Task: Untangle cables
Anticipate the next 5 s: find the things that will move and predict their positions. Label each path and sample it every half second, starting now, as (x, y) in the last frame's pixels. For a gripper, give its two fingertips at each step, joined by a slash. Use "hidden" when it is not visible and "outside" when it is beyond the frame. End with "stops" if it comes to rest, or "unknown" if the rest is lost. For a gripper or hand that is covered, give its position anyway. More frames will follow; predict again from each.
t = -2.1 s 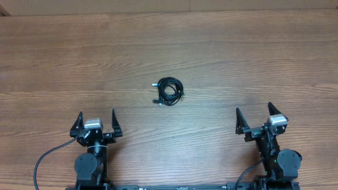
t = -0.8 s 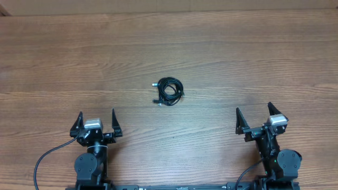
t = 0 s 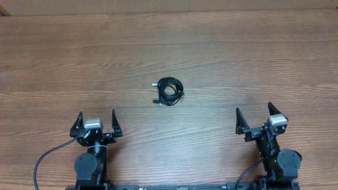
robot's left gripper: (82, 114)/(111, 110) (82, 114)/(111, 110) (83, 114)/(112, 111) (115, 107)/(140, 121) (107, 106)/(135, 118) (128, 97)/(149, 96) (143, 91)/(163, 89) (149, 87)/(161, 83) (159, 90)/(170, 87) (158, 89)/(165, 87) (158, 88)/(164, 87)
robot's right gripper: (239, 109)/(268, 103) (219, 129)/(236, 109) (230, 140)/(250, 112) (238, 129)/(263, 113) (232, 104)/(249, 100) (213, 104)/(230, 105) (185, 102)/(205, 105) (184, 101)/(204, 106) (183, 99)/(203, 103) stops

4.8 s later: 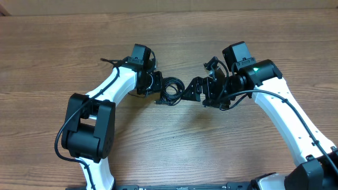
thick black cable: (171, 90) (173, 91) (171, 91) (174, 87) (173, 89) (177, 95) (177, 94) (180, 93) (183, 87) (184, 66) (186, 44)
thin black USB cable: (172, 92) (173, 92) (171, 94) (173, 93) (172, 97) (171, 97) (174, 93) (177, 95) (182, 128) (183, 112) (182, 93)
second thin black cable: (172, 93) (173, 93) (171, 95) (173, 92) (172, 93) (172, 94) (174, 92) (179, 93) (176, 116) (175, 91) (174, 64)
robot's left gripper: (158, 88)/(164, 87) (162, 88)/(164, 88) (163, 85)/(163, 84) (171, 73)/(171, 73) (170, 77)/(170, 76) (179, 74)/(179, 74) (180, 70)/(180, 70) (169, 74)/(172, 71) (168, 74)/(184, 60) (135, 86)/(160, 73) (122, 89)/(149, 77)
robot's right gripper: (183, 99)/(203, 103) (184, 100)/(203, 104) (184, 100)/(204, 105) (184, 101)/(204, 105) (182, 99)/(201, 101) (178, 91)/(198, 86) (186, 88)/(187, 88) (181, 76)/(181, 76) (188, 61)/(188, 61) (222, 4)/(222, 4) (195, 7)/(195, 7)

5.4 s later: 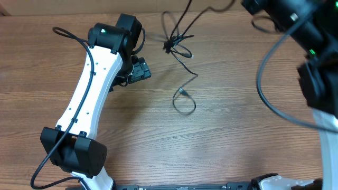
thick black cable: (187, 25) (198, 52) (191, 39) (192, 39) (195, 49) (189, 51) (189, 58) (194, 56) (201, 49) (187, 46) (179, 46)
thin black USB cable: (182, 77) (192, 90) (190, 76) (191, 74) (193, 89) (190, 87) (190, 87) (192, 86) (188, 80) (172, 73) (162, 69)
second thin black cable: (174, 40) (183, 85) (177, 66) (170, 65) (165, 87) (161, 83) (161, 82) (163, 80) (163, 71) (171, 64) (174, 61)
robot's left gripper: (113, 90)/(140, 80) (118, 92)/(144, 81) (123, 88)/(149, 79) (129, 87)/(155, 78) (148, 82)/(172, 78) (162, 62)/(182, 67) (167, 55)/(183, 60) (179, 57)/(179, 57) (175, 34)/(175, 34) (175, 5)/(175, 5) (177, 8)/(177, 8)
robot's right gripper: outside outside (217, 5)/(217, 5) outside outside (194, 6)/(194, 6) (193, 6)/(193, 6) (200, 7)/(200, 7) (242, 25)/(256, 38) (233, 50)/(255, 60) (189, 58)/(209, 61)

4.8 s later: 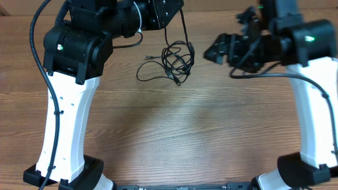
thick black cable: (180, 45) (178, 48) (175, 52) (177, 51) (179, 52) (182, 59) (186, 61) (188, 53) (178, 49) (146, 45) (137, 46)
thin black USB cable: (163, 68) (162, 71) (161, 76) (160, 76) (161, 79) (162, 84) (163, 87) (164, 87) (163, 86) (154, 82) (148, 81)
second thin black cable: (175, 60) (174, 64) (173, 71) (172, 72) (173, 78) (175, 84) (178, 88) (185, 88) (187, 88) (170, 86) (155, 87)
robot's left gripper: (177, 7)/(177, 7) (176, 14)/(176, 14) (169, 28)/(169, 28) (175, 26)/(175, 26) (181, 27)/(182, 27) (179, 31)/(179, 31) (192, 28)/(192, 28) outside (147, 5)/(147, 5) outside outside
robot's right gripper: (206, 59)/(228, 64) (188, 52)/(203, 53) (191, 48)/(206, 49) (182, 58)/(197, 58) (181, 67)/(193, 67) (177, 65)/(188, 65) (179, 76)/(191, 72) (182, 81)/(190, 78) (200, 76)/(205, 76) (206, 74)/(211, 75) (193, 79)/(204, 81)

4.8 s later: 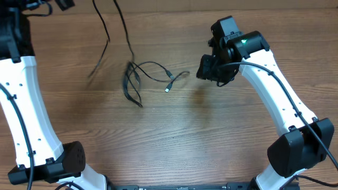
thick black cable: (118, 46) (165, 45) (156, 46) (155, 46) (154, 46) (154, 46) (154, 46) (154, 46) (153, 39) (127, 30) (97, 42)
thin black USB cable: (145, 78) (152, 85) (152, 87) (152, 87) (151, 88) (151, 88) (151, 88) (151, 88) (155, 86) (160, 86) (165, 86)
second thin black cable: (145, 84) (171, 91) (168, 94) (166, 96) (163, 97) (164, 97) (164, 97) (164, 97) (173, 94) (187, 89) (196, 89)
robot's right gripper: (199, 77)/(210, 78) (177, 84)/(193, 86) (161, 96)/(174, 95) (163, 97)/(173, 95) (159, 105)/(171, 103) (154, 92)/(167, 90) (155, 104)/(165, 103) (155, 106)/(162, 104) (169, 103)/(169, 103) (199, 95)/(199, 95) (190, 92)/(215, 95)

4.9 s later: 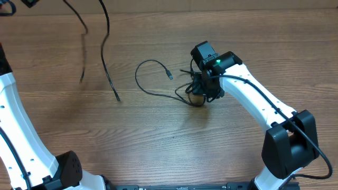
thick black cable: (95, 40) (105, 49) (45, 55) (79, 12) (58, 36) (48, 42) (53, 33) (62, 27) (77, 55) stops
second thin black cable: (194, 88) (201, 91) (201, 91) (201, 91) (201, 91) (202, 91) (201, 92) (199, 92) (201, 93) (201, 91) (196, 95)
robot's left gripper: outside outside outside outside (36, 14)/(36, 14) (1, 41)/(1, 41) (56, 44)/(57, 44) (58, 31)/(63, 29) (29, 17)/(50, 3) (59, 58)/(79, 45) (58, 66)/(77, 48)
robot's right gripper: (198, 92)/(210, 94) (185, 95)/(211, 99) (185, 97)/(210, 101) (186, 99)/(211, 103) (186, 99)/(211, 103) (199, 96)/(225, 98) (192, 95)/(217, 98) (186, 100)/(212, 101) (196, 101)/(222, 104) (197, 95)/(224, 99) (211, 84)/(239, 89)

